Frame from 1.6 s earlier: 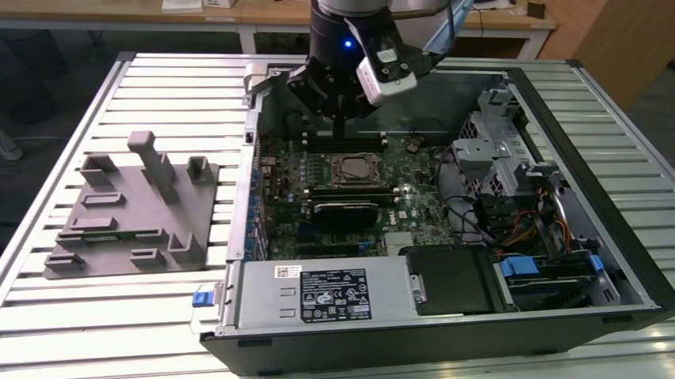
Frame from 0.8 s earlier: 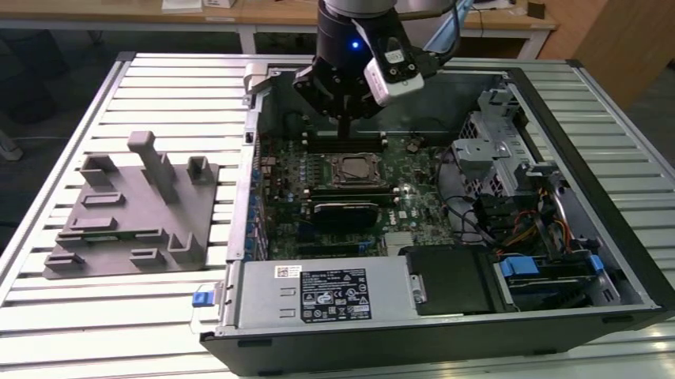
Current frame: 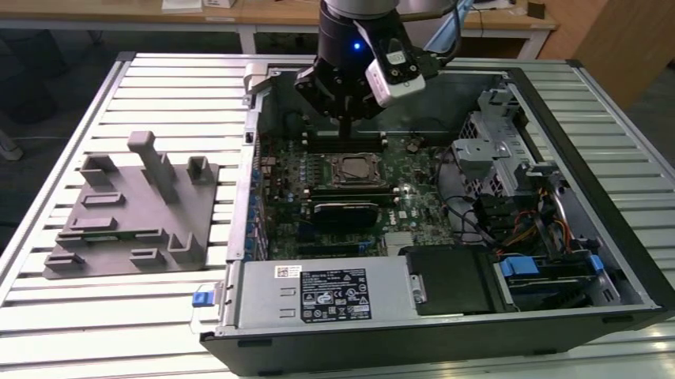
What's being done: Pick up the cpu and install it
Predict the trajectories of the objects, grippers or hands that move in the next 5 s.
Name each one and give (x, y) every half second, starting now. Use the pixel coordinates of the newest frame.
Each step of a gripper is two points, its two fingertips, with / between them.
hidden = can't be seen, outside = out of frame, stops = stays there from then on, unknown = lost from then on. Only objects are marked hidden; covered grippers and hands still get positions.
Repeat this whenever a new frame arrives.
gripper: (344, 143)/(343, 143) (344, 143)/(343, 143) (347, 145)/(347, 145) (347, 149)/(347, 149) (348, 151)/(347, 151) stops

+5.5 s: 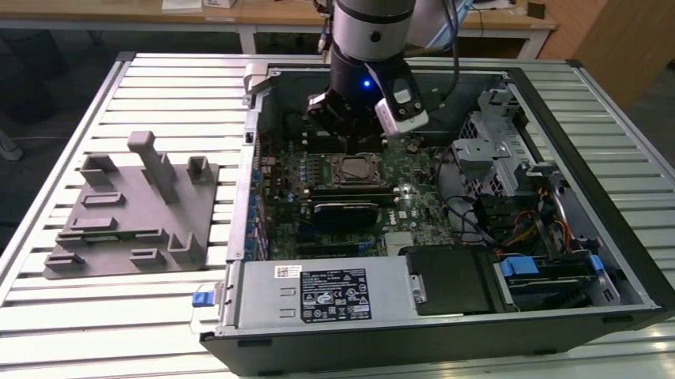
gripper: (350, 158)/(350, 158) (350, 159)/(349, 159) (350, 161)/(349, 161) (349, 165)/(349, 165) (349, 166)/(349, 166) (349, 170)/(348, 170) (348, 174)/(348, 174) (346, 176)/(346, 176) (344, 179)/(344, 179) stops

